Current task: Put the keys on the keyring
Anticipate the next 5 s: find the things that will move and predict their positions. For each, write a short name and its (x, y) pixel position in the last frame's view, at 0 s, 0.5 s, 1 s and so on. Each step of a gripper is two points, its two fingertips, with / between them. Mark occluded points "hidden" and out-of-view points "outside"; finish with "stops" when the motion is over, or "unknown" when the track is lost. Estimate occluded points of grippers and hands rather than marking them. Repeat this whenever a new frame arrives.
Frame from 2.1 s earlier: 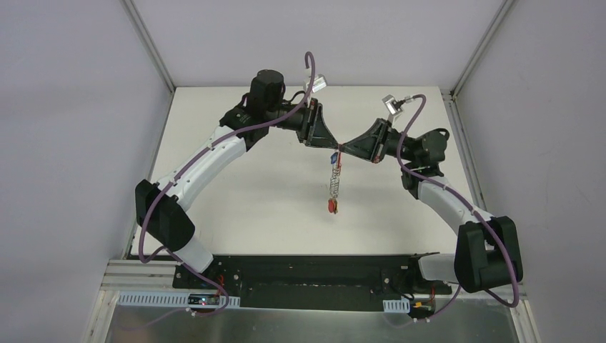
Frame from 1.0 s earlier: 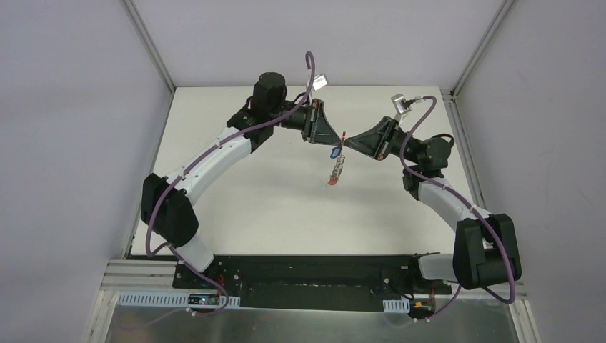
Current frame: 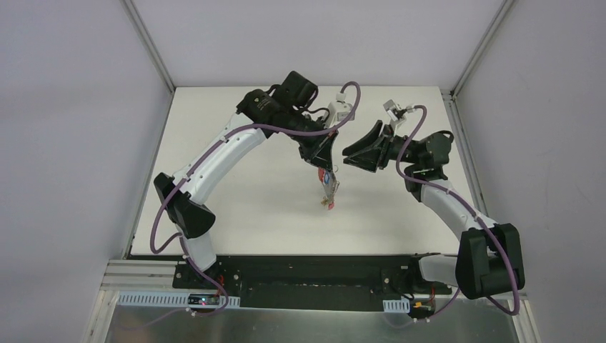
metal keyring holder with red handle: (328, 183) (329, 183) (333, 192) (335, 184) (337, 176) (336, 172) (332, 178) (328, 181) stops
key with blue tag: (327, 178) (326, 181) (328, 179) (329, 172) (331, 165) (331, 164) (328, 172) (326, 181) (325, 182) (324, 181) (326, 174)
key with red tag: (329, 204) (327, 203) (336, 223) (335, 213) (334, 201) (332, 195) (329, 197) (326, 196) (325, 200) (326, 210) (328, 212)
robot's left gripper: (333, 168)/(333, 168) (333, 170)/(333, 170) (334, 169)/(334, 169) (331, 155)/(334, 158) (339, 150)/(339, 151) (338, 152)/(338, 152) (334, 170)/(334, 170) (331, 171)/(331, 171) (331, 174)/(331, 174) (331, 175)/(331, 175) (329, 161)/(331, 163)
robot's right gripper: (343, 159)/(343, 152) (336, 171)/(334, 165) (333, 169)/(333, 169) (335, 156)/(335, 156) (338, 149)/(338, 149) (341, 154)/(340, 148) (336, 166)/(335, 160) (331, 172)/(331, 170) (331, 172)/(330, 171) (330, 172)/(330, 172) (332, 162)/(332, 162)

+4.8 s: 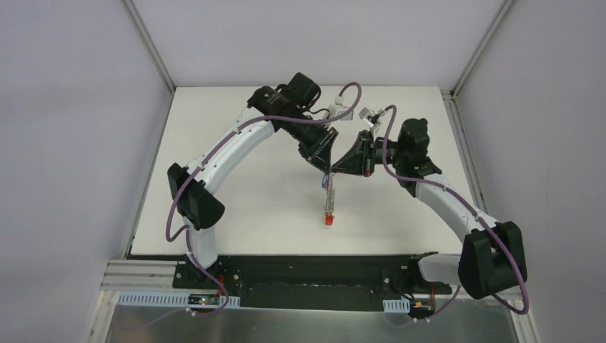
metal keyring holder with red handle: (329, 192) (332, 171) (335, 172) (338, 174) (333, 179) (329, 184) (329, 187) (329, 188) (330, 183) stops
key with blue tag: (325, 180) (328, 165) (330, 163) (333, 161) (328, 168) (325, 174) stops
key with red tag: (329, 220) (327, 199) (332, 201) (337, 203) (331, 209) stops
robot's left gripper: (330, 170)/(331, 171) (336, 152)/(338, 155) (339, 152)/(340, 153) (339, 149)/(340, 150) (337, 152)/(337, 152) (332, 169)/(332, 169) (332, 169)/(332, 169) (332, 170)/(332, 170) (328, 162)/(330, 166) (327, 168)/(327, 175) (329, 168)/(329, 176)
robot's right gripper: (331, 169)/(331, 169) (337, 149)/(337, 149) (339, 147)/(339, 147) (340, 147)/(340, 147) (340, 150)/(340, 149) (337, 164)/(336, 158) (332, 168)/(331, 166) stops

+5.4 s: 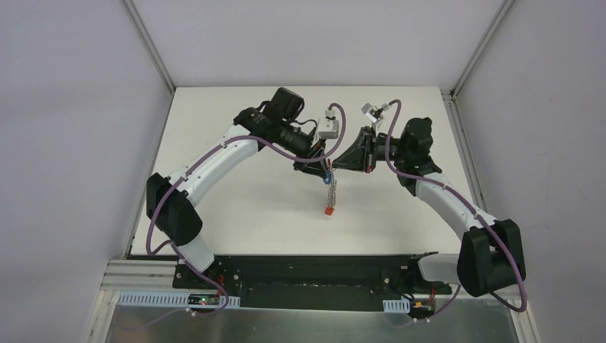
key with red tag: (329, 210) (334, 202) (324, 202) (322, 203) (331, 205) (339, 203) (330, 202) (331, 204) (331, 205) (327, 218) (329, 207)
robot's left gripper: (330, 173)/(330, 175) (332, 175)/(332, 175) (331, 171)/(332, 175) (329, 164)/(330, 171) (334, 163)/(336, 168) (337, 164)/(337, 164) (331, 164)/(331, 164) (332, 176)/(332, 176) (332, 176)/(332, 176) (331, 172)/(332, 174) (331, 155)/(333, 160)

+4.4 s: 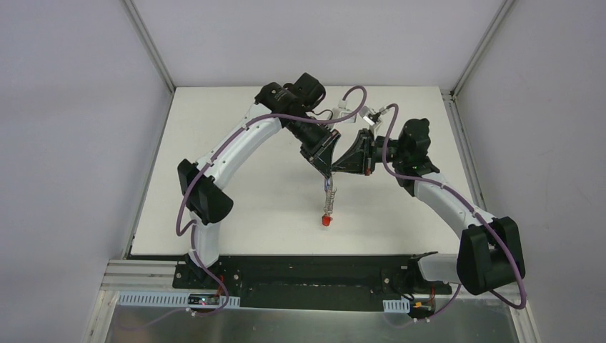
metal keyring holder with red handle: (329, 192) (332, 183) (334, 173) (335, 173) (334, 169) (334, 171) (331, 177) (328, 182) stops
key with blue tag: (327, 184) (329, 174) (332, 165) (333, 164) (333, 164) (331, 165) (328, 169) (326, 175) stops
key with red tag: (327, 220) (328, 209) (330, 198) (333, 202) (330, 194) (331, 196) (329, 204) (326, 204) (328, 211) (326, 211) (324, 206)
robot's left gripper: (331, 174)/(332, 175) (330, 156)/(332, 161) (333, 160)/(334, 162) (336, 158)/(337, 161) (337, 156)/(338, 158) (337, 155)/(337, 155) (333, 157)/(333, 157) (330, 167)/(330, 167) stops
robot's right gripper: (331, 168)/(331, 168) (334, 154)/(334, 154) (336, 151)/(336, 151) (337, 149)/(337, 149) (337, 149)/(337, 149) (338, 150)/(338, 150) (337, 155)/(337, 155) (336, 163)/(336, 158) (333, 168)/(332, 165) stops

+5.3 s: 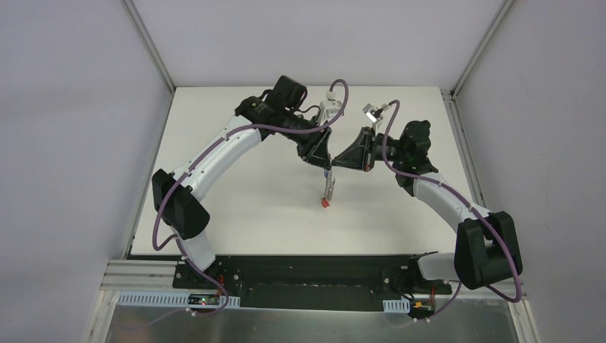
key with red tag: (325, 202) (325, 203) (328, 202) (330, 200) (333, 200) (333, 201) (328, 216) (328, 213) (328, 207) (330, 208) (324, 198)

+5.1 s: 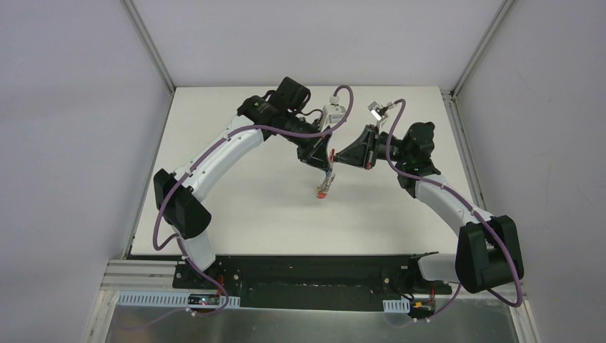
key with red tag: (321, 193) (329, 203) (331, 205) (331, 198) (328, 202) (330, 206) (328, 202) (332, 204) stops

